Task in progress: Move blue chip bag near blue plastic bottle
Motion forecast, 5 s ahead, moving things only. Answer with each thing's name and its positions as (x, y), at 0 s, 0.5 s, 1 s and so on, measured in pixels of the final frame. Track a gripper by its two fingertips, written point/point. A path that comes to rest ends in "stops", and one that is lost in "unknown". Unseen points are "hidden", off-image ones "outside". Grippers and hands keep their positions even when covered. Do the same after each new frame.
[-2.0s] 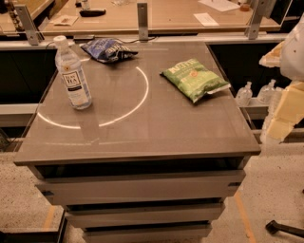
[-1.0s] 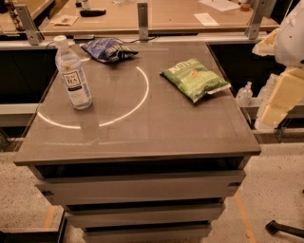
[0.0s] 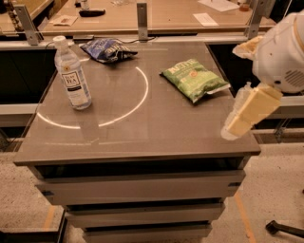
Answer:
robot gripper with yellow fingers: (227, 136)/(234, 51) (214, 140)/(235, 54) (209, 127)/(241, 42) (209, 121)/(246, 34) (209, 118)/(250, 33) (188, 98)/(241, 32) (164, 77)/(213, 26) (146, 60)/(188, 17) (133, 50)/(175, 14) (124, 46)/(169, 15) (124, 48)/(168, 17)

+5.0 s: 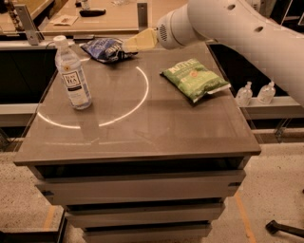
robot gripper with yellow fingers: (124, 48)/(168, 17) (117, 44)/(157, 15) (112, 41)/(148, 13) (113, 45)/(147, 18) (110, 52)/(140, 26) (107, 59)/(134, 32) (103, 63)/(129, 36) (96, 62)/(121, 35) (98, 64)/(119, 38) (104, 65)/(118, 43) (113, 58)/(116, 48)

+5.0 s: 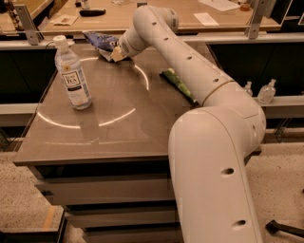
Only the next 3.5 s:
blue chip bag: (106, 47) (110, 45) (114, 46) (116, 50) (111, 59) (104, 62) (102, 63) (97, 67)
robot gripper with yellow fingers: (113, 58)/(116, 48) (119, 56)/(122, 48) (125, 55)/(128, 48) (128, 57)/(131, 52) (126, 65)/(129, 60) (121, 67)/(125, 61) (120, 67)/(123, 61) (114, 73)/(117, 67)

